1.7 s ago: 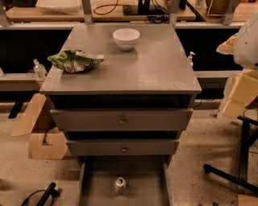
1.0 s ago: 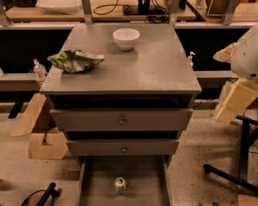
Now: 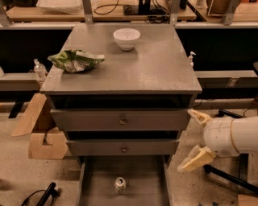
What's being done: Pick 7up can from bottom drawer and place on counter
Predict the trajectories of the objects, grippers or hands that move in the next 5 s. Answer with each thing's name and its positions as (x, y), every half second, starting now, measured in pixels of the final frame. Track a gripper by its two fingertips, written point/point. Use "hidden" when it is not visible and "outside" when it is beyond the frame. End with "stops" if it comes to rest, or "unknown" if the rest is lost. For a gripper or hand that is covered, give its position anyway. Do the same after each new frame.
robot gripper: (188, 111)/(179, 169) (185, 114)/(181, 173) (174, 122)/(170, 177) (160, 132)/(152, 183) (145, 142)/(134, 188) (141, 153)/(129, 197) (139, 156)/(126, 199) (134, 161)/(123, 202) (128, 169)/(119, 204) (120, 173)/(114, 200) (114, 177)/(110, 196)

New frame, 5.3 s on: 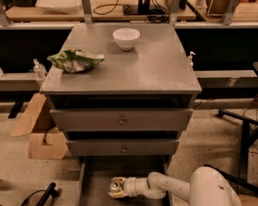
7up can: (116, 189) (121, 186) (132, 171) (145, 150) (158, 128) (157, 129) (158, 129) (162, 107) (166, 72) (160, 51) (159, 48)
robot gripper: (112, 180)/(109, 194) (116, 176)/(114, 189) (127, 160)/(125, 173) (140, 138)/(137, 150) (154, 114)/(149, 125) (153, 115)/(148, 126) (153, 114)/(147, 126) (156, 91)/(149, 104) (159, 56)/(152, 68) (153, 38)/(146, 45) (153, 35)/(147, 41)

